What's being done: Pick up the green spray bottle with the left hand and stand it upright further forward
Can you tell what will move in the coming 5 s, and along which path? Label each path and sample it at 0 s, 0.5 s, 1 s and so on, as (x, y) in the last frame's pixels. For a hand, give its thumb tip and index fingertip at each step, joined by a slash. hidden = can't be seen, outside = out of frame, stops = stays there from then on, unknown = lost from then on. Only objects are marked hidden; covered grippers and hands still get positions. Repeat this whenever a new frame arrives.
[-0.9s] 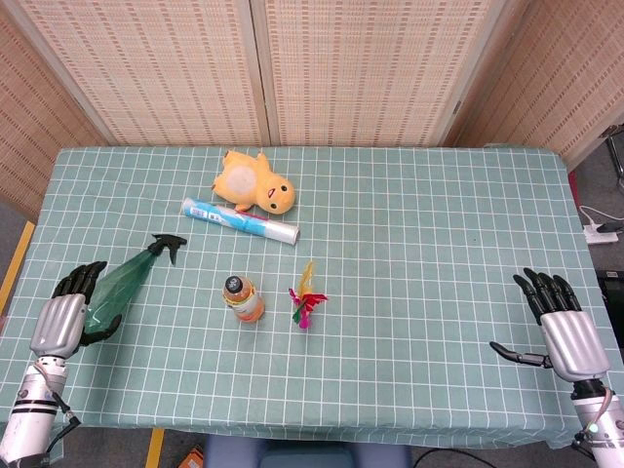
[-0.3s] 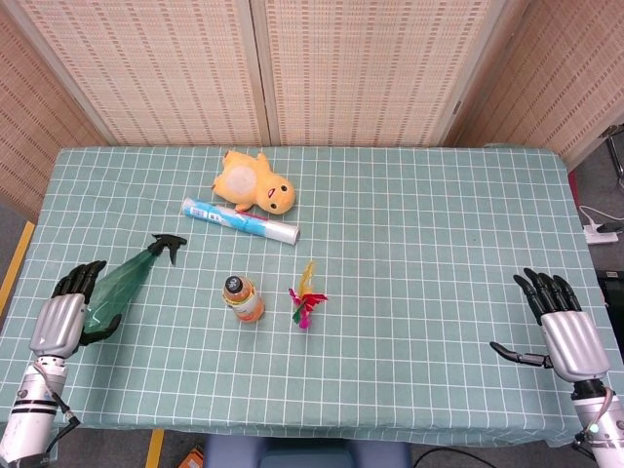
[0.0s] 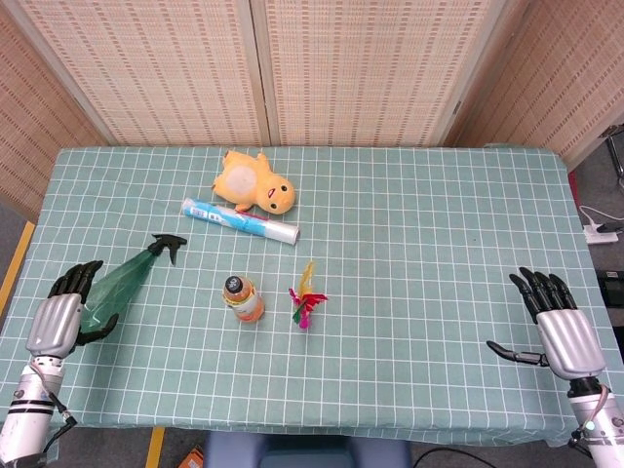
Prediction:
green spray bottle: (114, 291) (114, 291) (114, 291) (114, 291) (114, 291) (114, 291) (113, 290) (109, 291) (110, 290) (114, 268) (122, 242)
left hand: (117, 315)/(102, 261) (112, 284)/(93, 237) (156, 267)/(137, 223) (136, 264)/(113, 225) (137, 267)/(113, 232) (149, 267)/(125, 232) (150, 269)/(126, 235) (145, 270)/(123, 239) (146, 269)/(124, 238) (145, 248)/(122, 218) (136, 221)/(111, 198)

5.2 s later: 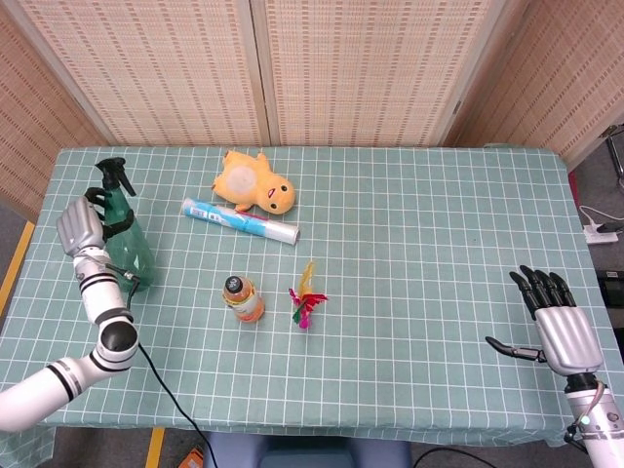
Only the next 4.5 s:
green spray bottle: (126, 233) (139, 215) (149, 202) (157, 201) (159, 205) (162, 213) (165, 216) stops
left hand: (132, 212)/(105, 192) (133, 194)/(105, 175) (137, 182)/(111, 162) (146, 181)/(121, 160) (149, 187)/(123, 163) (152, 197)/(122, 165) (157, 203)/(114, 156) (157, 211)/(111, 159) (145, 226)/(104, 170) (113, 246)/(91, 191)

